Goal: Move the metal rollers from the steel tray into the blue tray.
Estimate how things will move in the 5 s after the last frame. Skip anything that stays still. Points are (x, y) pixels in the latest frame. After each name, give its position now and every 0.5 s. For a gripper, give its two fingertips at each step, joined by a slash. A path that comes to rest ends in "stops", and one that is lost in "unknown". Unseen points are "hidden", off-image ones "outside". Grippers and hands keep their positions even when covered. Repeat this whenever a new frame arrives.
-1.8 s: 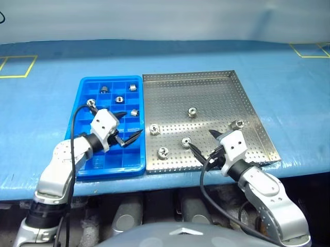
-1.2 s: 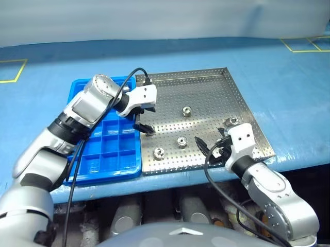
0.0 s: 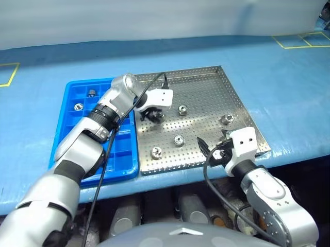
metal roller: (160, 116) (131, 109) (88, 116) (85, 122) hidden hidden hidden hidden (70, 136) hidden hidden
metal roller: (156, 153) (160, 153) (166, 153) (167, 154) (166, 153) (160, 153) (157, 152) (153, 151) (148, 147) (131, 138) (114, 130)
metal roller: (183, 110) (189, 111) (197, 113) (198, 114) (197, 113) (189, 112) (185, 111) (182, 110) (181, 110) (187, 111) (192, 112)
metal roller: (227, 119) (233, 123) (242, 128) (243, 128) (242, 128) (233, 123) (229, 121) (225, 119) (225, 119) (231, 122) (237, 125)
left gripper: (163, 113)/(160, 121) (133, 105)/(135, 112) (88, 111)/(94, 118) (85, 116)/(93, 123) (100, 109)/(115, 122) (156, 111)/(157, 134) (156, 125)/(155, 144) (157, 139)/(153, 153) (154, 145)/(150, 155) (135, 134)/(137, 142) (116, 124)/(123, 130)
right gripper: (197, 137)/(222, 130) (175, 134)/(196, 121) (148, 133)/(165, 114) (145, 133)/(162, 114) (159, 132)/(178, 116) (191, 139)/(213, 125) (189, 140)/(212, 127) (188, 142)/(211, 129) (183, 143)/(205, 129) (167, 143)/(185, 126) (150, 143)/(165, 122)

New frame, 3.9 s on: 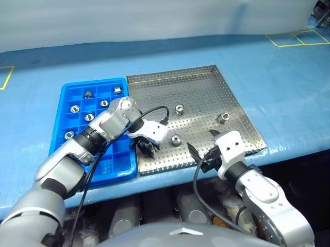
metal roller: (152, 148) (134, 140) (117, 132) (103, 129) (102, 137) (103, 143) hidden hidden hidden (91, 150) (101, 143)
metal roller: (176, 140) hidden hidden hidden hidden hidden (180, 141) (173, 139) (172, 140) (155, 111) (115, 113)
metal roller: (179, 110) (185, 111) (191, 112) (196, 113) (197, 113) (196, 113) (185, 111) (176, 109) (175, 109) (179, 109) (194, 113)
metal roller: (223, 118) (230, 121) (236, 124) (241, 127) (242, 128) (241, 127) (229, 121) (220, 116) (218, 116) (222, 118) (238, 127)
metal roller: hidden hidden hidden (239, 148) (240, 149) (239, 148) hidden (221, 136) (219, 136) (223, 138) (237, 147)
left gripper: (158, 147)/(153, 157) (139, 136)/(140, 145) (120, 126)/(126, 132) (104, 121)/(114, 126) (106, 123)/(117, 129) (119, 96)/(139, 112) (179, 103)/(183, 127) (178, 131)/(178, 149) (176, 135)/(174, 149) (157, 106)/(161, 117) (115, 107)/(125, 117)
right gripper: (187, 143)/(209, 130) (170, 143)/(189, 126) (154, 143)/(169, 122) (138, 144)/(151, 121) (141, 145)/(155, 123) (150, 140)/(165, 119) (182, 144)/(202, 128) (189, 147)/(212, 136) (187, 146)/(209, 135) (170, 138)/(191, 124) (135, 141)/(151, 118)

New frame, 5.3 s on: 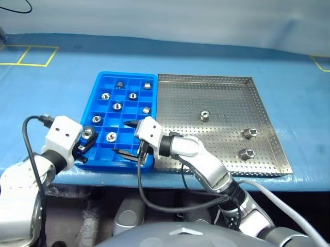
metal roller: (97, 119) (109, 115) (120, 111) (118, 111) (105, 115) hidden (76, 132) (76, 132) (76, 132) (77, 131) (86, 126)
metal roller: (88, 133) (93, 130) (98, 128) (99, 133) (94, 145) hidden (65, 170) (66, 170) (66, 170) (67, 171) hidden
metal roller: (205, 116) (217, 121) (229, 127) (227, 126) (215, 121) (205, 117) (193, 113) (186, 111) (185, 111) (176, 109) (151, 117)
metal roller: (251, 133) (263, 144) (276, 155) (274, 154) (261, 143) (251, 136) (238, 128) (231, 123) (231, 123) (232, 124) (240, 129)
metal roller: (247, 154) (257, 165) (268, 176) (266, 175) (255, 164) (248, 157) hidden hidden hidden (232, 145) (239, 150)
left gripper: (85, 126)/(97, 134) (90, 124)/(102, 132) (95, 122)/(107, 129) (95, 125)/(110, 133) (89, 132)/(109, 140) (106, 110)/(128, 122) (140, 100)/(160, 116) (153, 107)/(170, 123) (149, 113)/(165, 129) (136, 113)/(154, 128) (114, 119)/(136, 132)
right gripper: (112, 150)/(123, 123) (110, 152)/(121, 125) (108, 155)/(118, 128) (112, 155)/(123, 128) (119, 152)/(130, 127) (141, 135)/(156, 115) (171, 119)/(189, 108) (182, 115)/(199, 108) (181, 113)/(193, 108) (172, 110)/(182, 107) (147, 119)/(156, 114)

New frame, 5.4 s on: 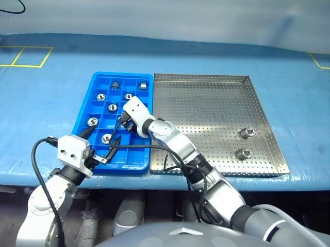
metal roller: (93, 122) (89, 123) (85, 125) (73, 134) (66, 138) (66, 138) (67, 138) (70, 136) (79, 130) (92, 123) (90, 123)
metal roller: (107, 139) hidden hidden hidden (85, 153) (85, 153) (85, 152) (86, 152) hidden (106, 139) (105, 140)
metal roller: hidden hidden hidden (65, 172) (61, 178) (61, 178) (62, 177) (62, 177) hidden hidden hidden
metal roller: (131, 123) (127, 124) (120, 124) (107, 129) (102, 132) (102, 132) (103, 131) (105, 130) (114, 127) (125, 122) (124, 122)
metal roller: (247, 133) (245, 131) (241, 129) hidden (220, 117) (220, 115) (219, 115) (208, 111) (153, 105) (143, 135) (143, 143)
metal roller: (244, 154) (242, 152) (239, 150) (226, 143) (222, 139) (222, 139) hidden hidden (233, 147) (243, 153) (242, 152)
left gripper: (96, 125)/(121, 135) (108, 120)/(131, 133) (122, 114)/(143, 131) (156, 107)/(172, 125) (167, 111)/(180, 131) (166, 111)/(180, 132) (166, 113)/(180, 133) (157, 116)/(172, 135) (120, 117)/(140, 132) (101, 128)/(126, 139) (109, 124)/(131, 138)
right gripper: (126, 127)/(136, 120) (146, 118)/(159, 112) (170, 107)/(188, 101) (218, 113)/(239, 111) (217, 117)/(240, 118) (212, 115)/(232, 115) (209, 115)/(225, 114) (203, 110)/(214, 110) (147, 107)/(158, 102) (137, 138)/(147, 132) (138, 145)/(147, 139)

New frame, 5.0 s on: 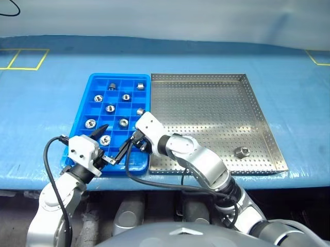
metal roller: (90, 123) (81, 129) (71, 135) (63, 141) (61, 142) (60, 144) (63, 141) (67, 138) (78, 131) (89, 125) (90, 124)
metal roller: (105, 140) (97, 145) (89, 150) (82, 155) (80, 156) (79, 157) (81, 155) (83, 154) hidden (103, 141) (104, 140)
metal roller: hidden hidden (61, 178) (58, 181) (57, 183) (56, 184) (59, 182) (60, 180) hidden hidden (81, 160)
metal roller: (124, 122) (115, 126) (106, 130) (98, 133) (97, 134) (96, 134) (98, 133) (102, 131) (110, 128) hidden (123, 123)
metal roller: (143, 143) hidden hidden hidden hidden hidden hidden hidden (125, 144) hidden hidden
metal roller: (242, 152) (235, 147) (226, 142) (219, 138) (217, 135) (216, 132) (214, 128) (202, 122) (150, 122) (126, 143) (121, 157)
left gripper: (109, 124)/(131, 138) (129, 119)/(147, 136) (154, 114)/(168, 133) (165, 114)/(178, 135) (165, 116)/(178, 136) (165, 117)/(177, 137) (163, 117)/(176, 137) (154, 116)/(168, 135) (119, 118)/(139, 133) (93, 133)/(115, 149) (94, 143)/(114, 161)
right gripper: (138, 145)/(147, 139) (164, 143)/(178, 137) (199, 140)/(218, 135) (212, 139)/(231, 134) (211, 136)/(226, 131) (209, 134)/(222, 129) (207, 128)/(220, 124) (194, 122)/(206, 118) (145, 123)/(155, 118) (120, 146)/(131, 140) (115, 159)/(127, 153)

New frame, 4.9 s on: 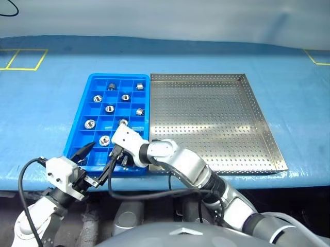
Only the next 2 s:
metal roller: (90, 124) (91, 123) (92, 123) (79, 130) (76, 132)
metal roller: (123, 123) (124, 123) (125, 123) (114, 127) hidden
metal roller: hidden hidden (143, 138) (127, 144) (124, 144)
metal roller: (122, 157) (120, 156) (119, 154) (110, 160) (108, 161)
left gripper: (95, 142)/(115, 161) (88, 149)/(110, 163) (94, 122)/(117, 137) (124, 101)/(144, 117) (132, 105)/(151, 122)
right gripper: (116, 159)/(127, 153) (113, 160)/(127, 152) (124, 135)/(142, 123) (166, 135)/(182, 123) (181, 133)/(200, 123)

